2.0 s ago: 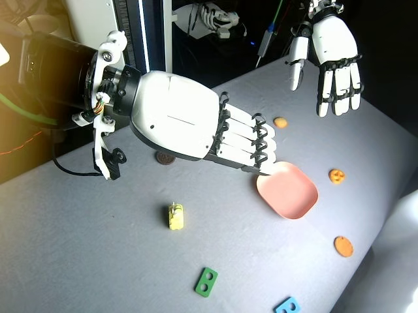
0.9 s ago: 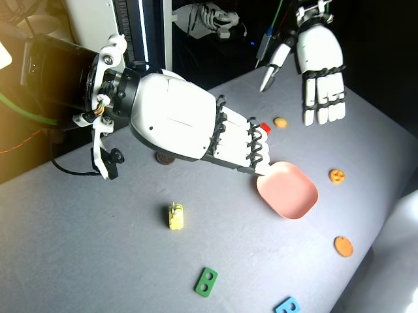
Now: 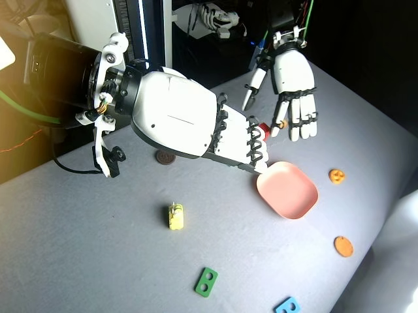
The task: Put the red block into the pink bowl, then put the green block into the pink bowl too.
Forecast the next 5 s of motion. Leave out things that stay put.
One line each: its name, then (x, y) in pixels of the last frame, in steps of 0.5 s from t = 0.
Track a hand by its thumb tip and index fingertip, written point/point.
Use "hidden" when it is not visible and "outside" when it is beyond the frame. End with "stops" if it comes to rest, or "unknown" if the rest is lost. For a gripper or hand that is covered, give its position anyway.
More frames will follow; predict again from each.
right robot hand: (244, 110)/(274, 136) (245, 117)/(276, 141) (242, 117)/(274, 142) (242, 117)/(269, 141) (247, 120)/(267, 141) (246, 122)/(266, 144) (247, 123)/(265, 145) (248, 124)/(266, 145) (248, 124)/(267, 145) (255, 122)/(266, 138) (259, 121)/(267, 138)

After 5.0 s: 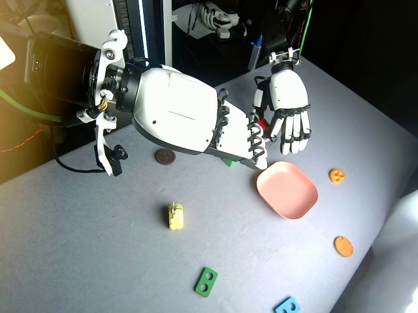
red block: (260, 129) (280, 135) (297, 146) (305, 158) (302, 168) (302, 176) (297, 186) (292, 196) stops
left robot hand: (210, 107)/(260, 131) (211, 105)/(263, 129) (211, 105)/(263, 129) (211, 106)/(262, 130) (210, 106)/(260, 131) (211, 106)/(261, 130) (213, 108)/(260, 133) (224, 113)/(264, 144) (236, 122)/(270, 167) (241, 111)/(277, 159) (246, 100)/(284, 151)
right robot hand: (259, 121)/(267, 138) (277, 125)/(285, 145) (292, 136)/(302, 157) (302, 148)/(311, 169) (300, 158)/(308, 179) (300, 164)/(311, 187) (297, 165)/(316, 192) (288, 147)/(318, 182) (270, 105)/(294, 141) (258, 86)/(277, 123) (246, 68)/(261, 105)

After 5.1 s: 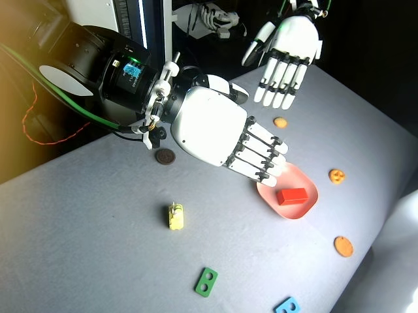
left robot hand: (247, 98)/(285, 149) (236, 95)/(270, 140) (236, 107)/(264, 138) (241, 118)/(264, 146) (240, 125)/(261, 153) (237, 130)/(258, 156) (236, 134)/(256, 158) (233, 140)/(252, 159) (230, 146)/(248, 161) (230, 147)/(246, 161) (230, 148)/(244, 160)
right robot hand: (244, 65)/(257, 101) (234, 66)/(243, 103) (233, 68)/(241, 103) (233, 68)/(242, 103) (233, 67)/(241, 104) (236, 67)/(244, 103) (240, 68)/(249, 103) stops

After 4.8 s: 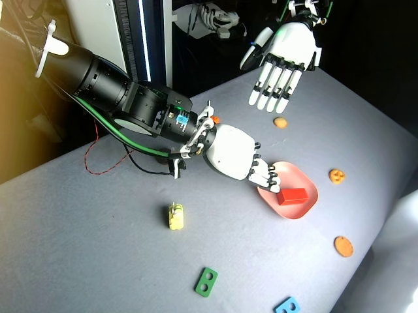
left robot hand: (230, 148)/(244, 160) (230, 148)/(244, 160) (231, 147)/(244, 160) (252, 140)/(266, 153) (289, 144)/(303, 158) (303, 155)/(318, 169) (290, 167)/(304, 180) (286, 167)/(308, 182) (297, 164)/(327, 180) (289, 159)/(324, 176) (266, 153)/(305, 170)

